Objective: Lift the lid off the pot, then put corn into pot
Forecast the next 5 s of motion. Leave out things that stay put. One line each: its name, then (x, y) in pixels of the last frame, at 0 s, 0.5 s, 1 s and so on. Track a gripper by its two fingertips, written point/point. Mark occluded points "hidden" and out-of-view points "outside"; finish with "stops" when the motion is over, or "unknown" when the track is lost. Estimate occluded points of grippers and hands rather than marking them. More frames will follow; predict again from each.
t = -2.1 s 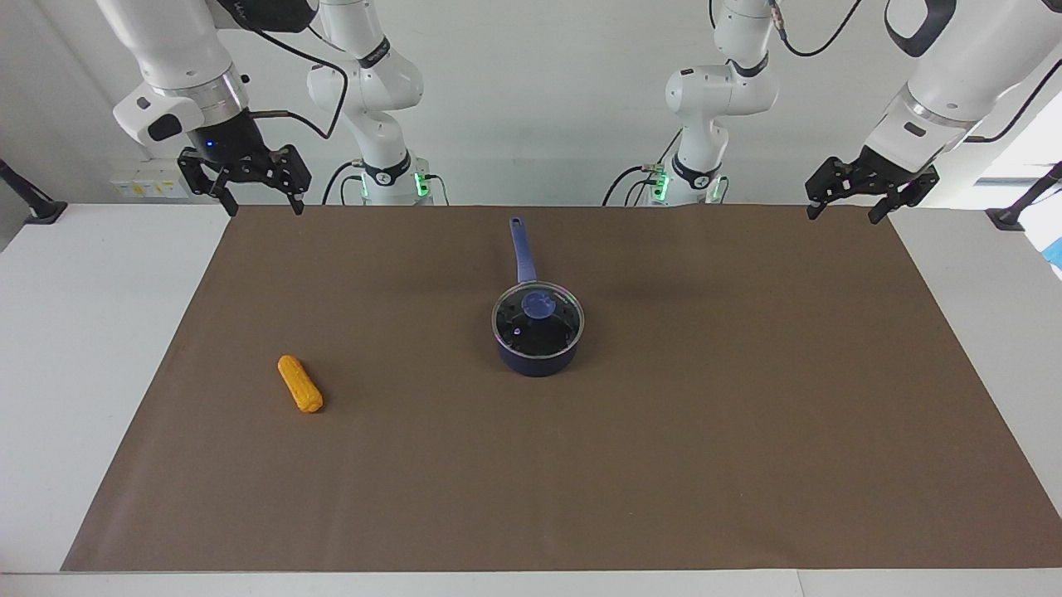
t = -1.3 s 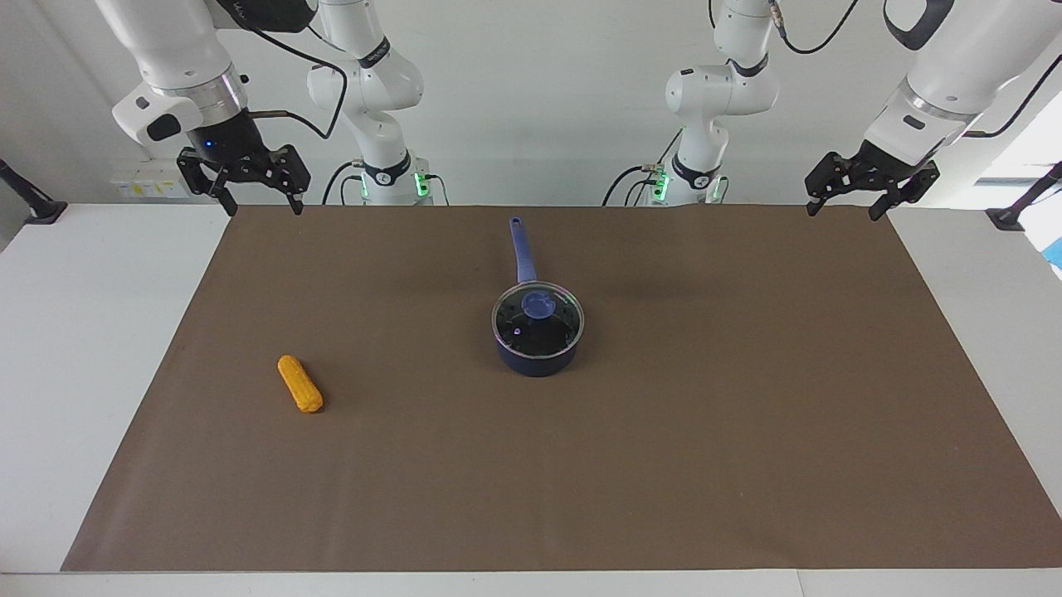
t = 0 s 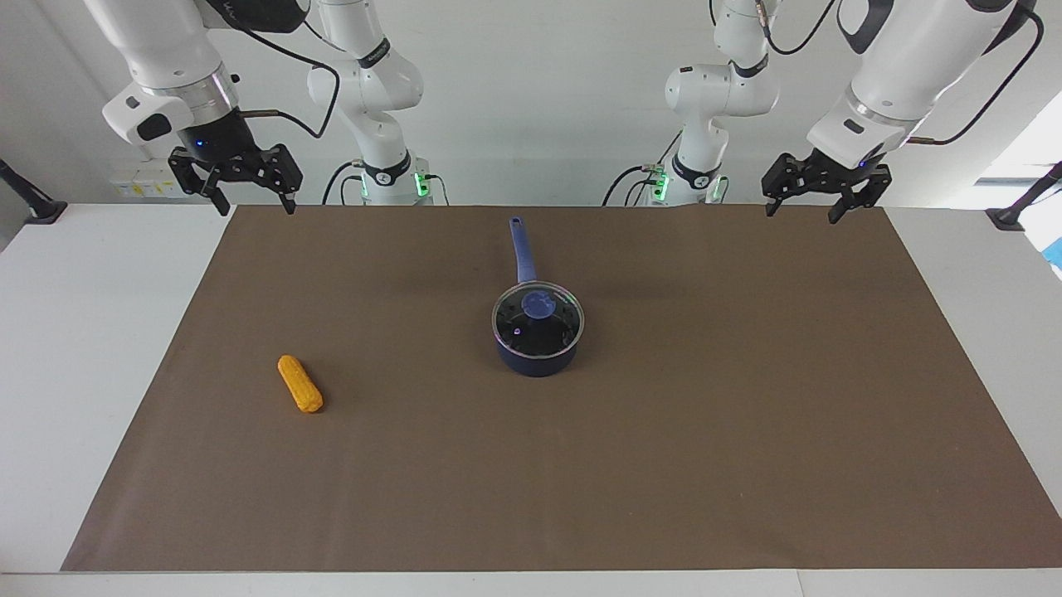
yellow corn cob: (300, 383) (300, 383) (300, 383) (300, 384) (297, 383) (291, 372) (283, 351) (268, 316) (257, 278) (311, 273) (470, 301)
glass lid with blue knob: (538, 318) (538, 318) (538, 318) (538, 318) (538, 318) (538, 318) (538, 318) (543, 318) (556, 318) (615, 321) (732, 309)
robot's left gripper: (701, 239)/(756, 239) (640, 270)/(691, 263) (579, 294)/(626, 285) (533, 305)/(580, 296) (523, 311)/(568, 301) (515, 314)/(560, 304) (520, 315)/(556, 307) (523, 316)/(554, 309) (544, 313)/(576, 305) (628, 311)/(664, 306) (719, 299)/(757, 300)
robot's right gripper: (234, 303)/(292, 292) (248, 385)/(300, 363) (278, 413)/(320, 381) (289, 408)/(316, 388) (292, 402)/(311, 392) (287, 375)/(308, 369) (270, 338)/(292, 333) (249, 296)/(273, 291) (250, 277)/(274, 274) (342, 279)/(366, 278) (467, 306)/(488, 306)

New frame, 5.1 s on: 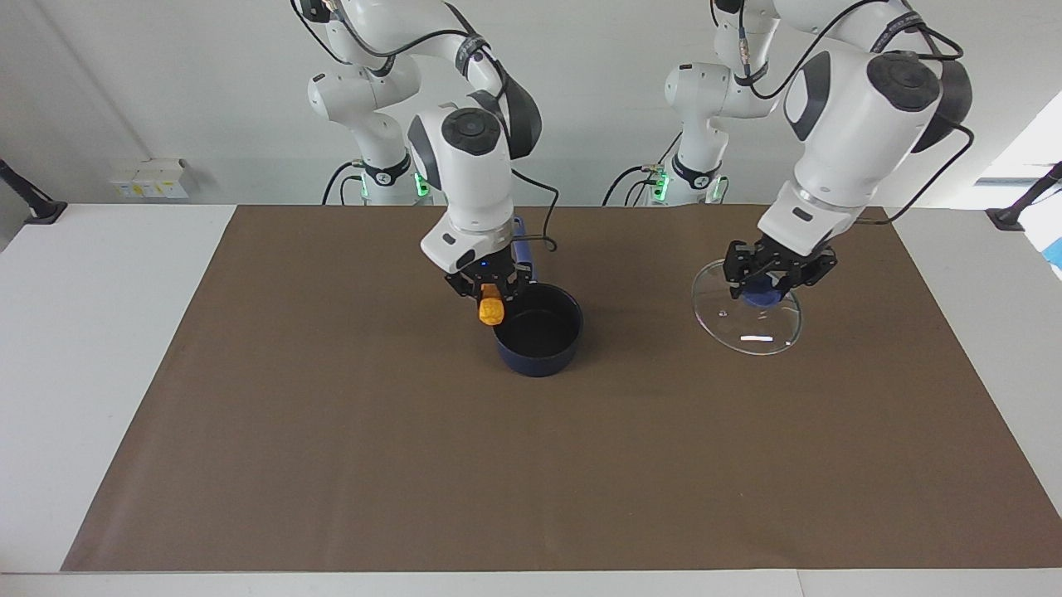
yellow corn cob: (491, 305) (510, 313) (534, 327) stops
glass lid with blue knob: (747, 307) (780, 295) (817, 281) (816, 285) (803, 293) (790, 304) (778, 315) stops
robot's left gripper: (732, 296)/(770, 298) (800, 273)/(838, 277) (822, 266)/(859, 272) (806, 280)/(840, 284) (792, 290)/(824, 293) (776, 305)/(806, 308) (771, 306)/(813, 310) (786, 304)/(832, 308) (762, 301)/(810, 304) (787, 267)/(839, 271) (803, 228)/(858, 234)
robot's right gripper: (478, 307)/(499, 307) (516, 323)/(536, 322) (531, 337)/(550, 335) (534, 342)/(552, 340) (530, 343)/(548, 340) (519, 342)/(558, 337) (493, 326)/(543, 323) (396, 295)/(451, 298) (283, 229)/(343, 234) (247, 185)/(307, 190) (244, 191)/(306, 193)

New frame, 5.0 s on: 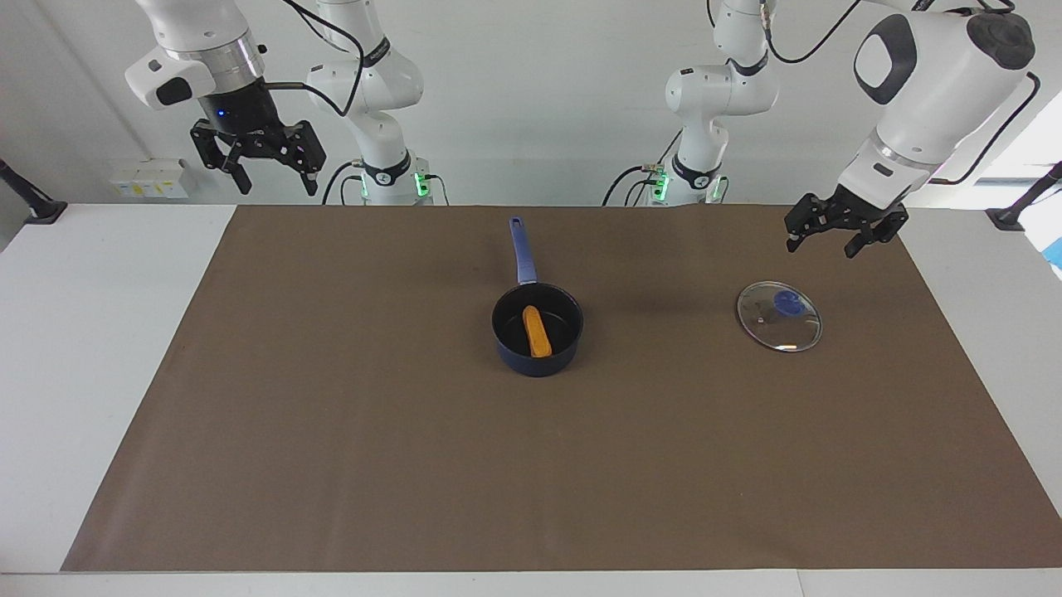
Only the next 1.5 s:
robot's left gripper: (802, 229)/(858, 234) (808, 206)/(865, 211) (812, 204)/(870, 208) (813, 199)/(872, 203)

